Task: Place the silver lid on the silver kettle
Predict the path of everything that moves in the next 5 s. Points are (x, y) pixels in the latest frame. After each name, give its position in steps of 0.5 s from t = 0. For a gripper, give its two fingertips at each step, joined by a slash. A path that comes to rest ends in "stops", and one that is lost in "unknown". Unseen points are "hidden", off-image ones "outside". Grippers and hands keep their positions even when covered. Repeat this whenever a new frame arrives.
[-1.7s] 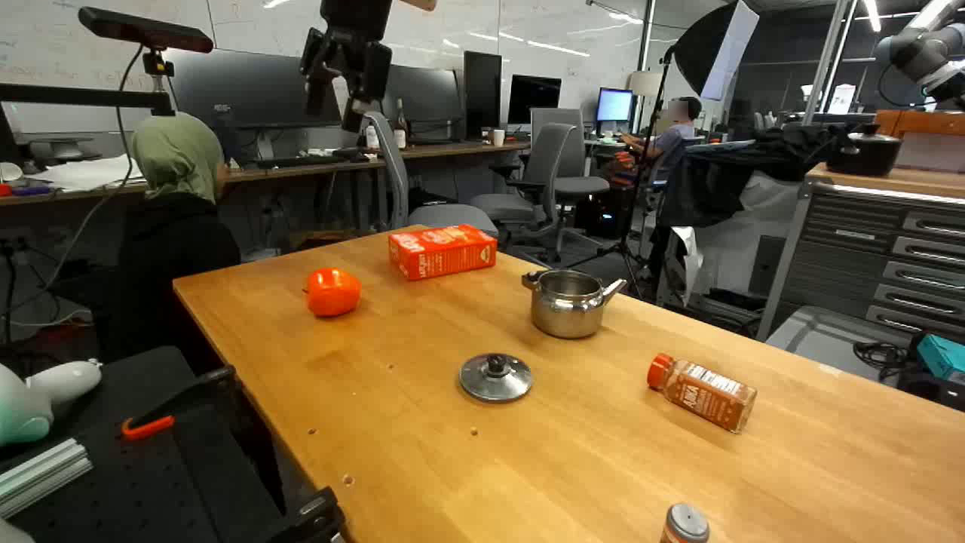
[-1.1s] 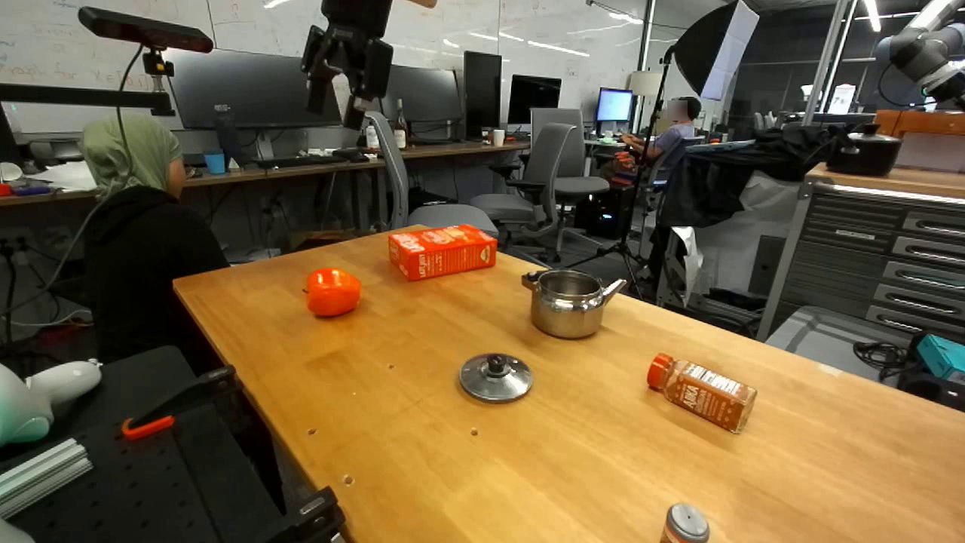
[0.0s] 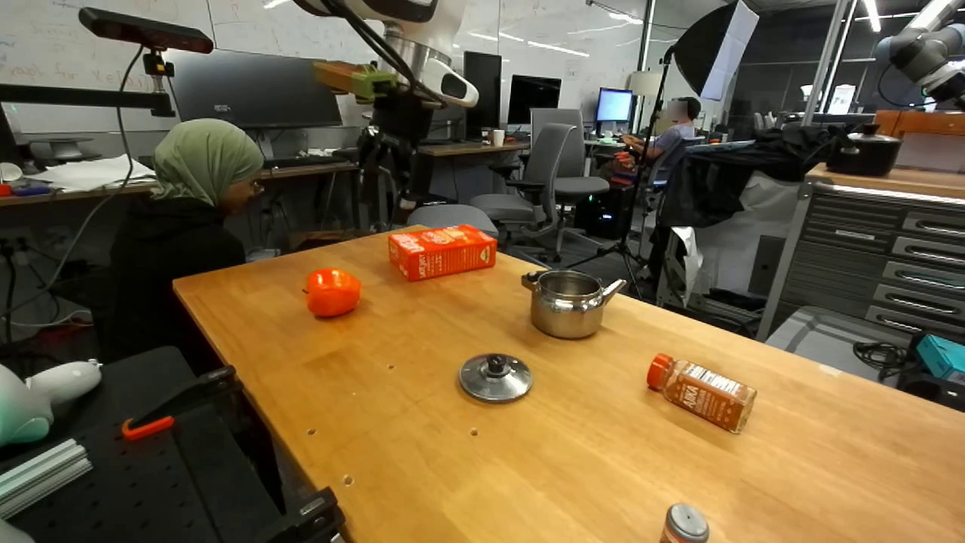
gripper: (398, 224)/(367, 204) (424, 226)/(390, 212) (449, 226)/(414, 214) (467, 256)/(435, 238) (474, 309)/(446, 281) (485, 325)/(457, 294) (501, 340)/(474, 308) (511, 361)/(484, 325) (517, 375)/(489, 337) (511, 382)/(482, 344) (512, 384)/(483, 346)

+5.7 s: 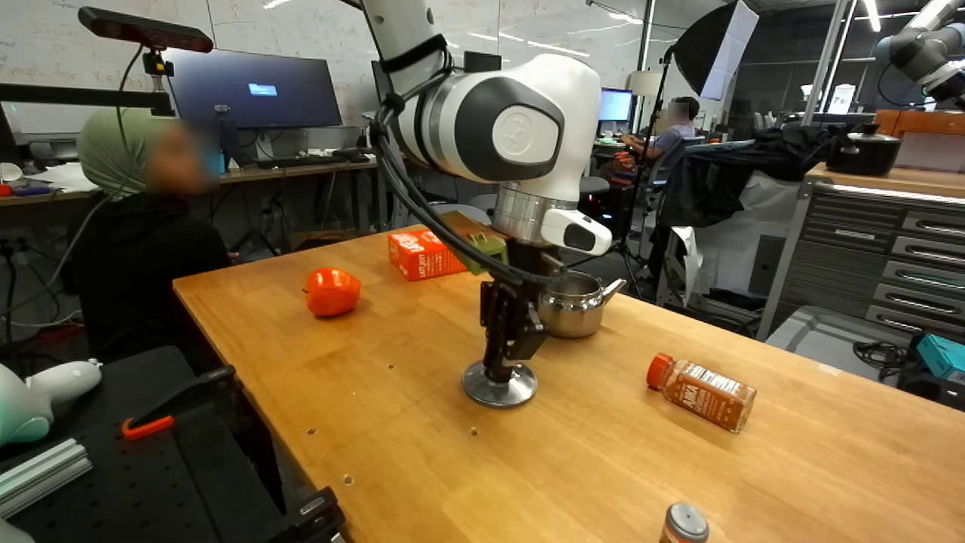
silver lid with black knob: (499, 383) (493, 372) (487, 360) (487, 322) (489, 285) (507, 264) (525, 254) (541, 255) (549, 256) (560, 269) (568, 276)
gripper: (501, 381)/(490, 367) (500, 378)/(491, 367) (489, 358)/(480, 348) (486, 317)/(477, 308) (490, 283)/(481, 275) (508, 255)/(500, 247) (528, 255)/(520, 247) (542, 254)/(535, 246) (551, 253)/(544, 245) (562, 268)/(556, 261) (569, 275)/(563, 267)

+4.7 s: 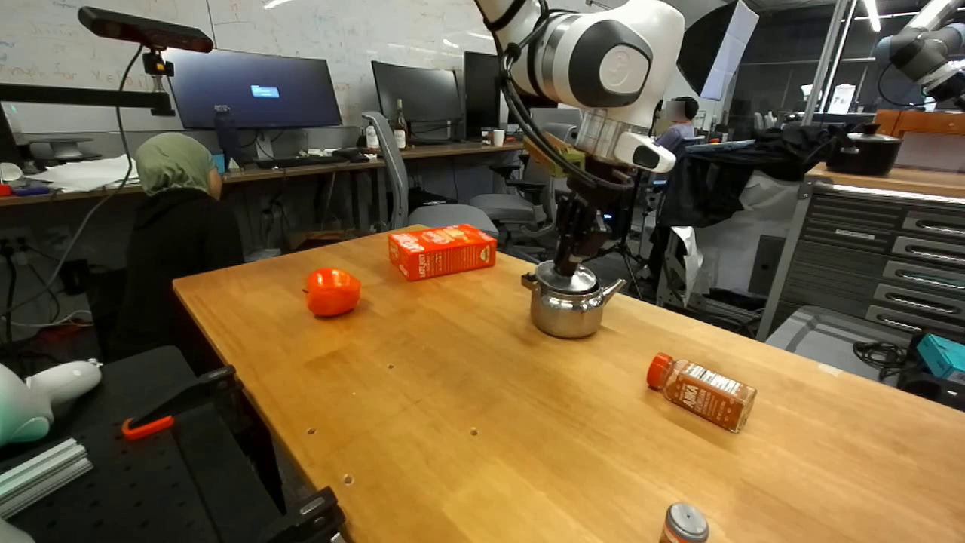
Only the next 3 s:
gripper: (567, 275)/(561, 267) (569, 275)/(563, 268) (573, 283)/(567, 276) (577, 290)/(566, 278) (558, 276)/(536, 255) (529, 260)/(500, 245) (533, 237)/(495, 229)

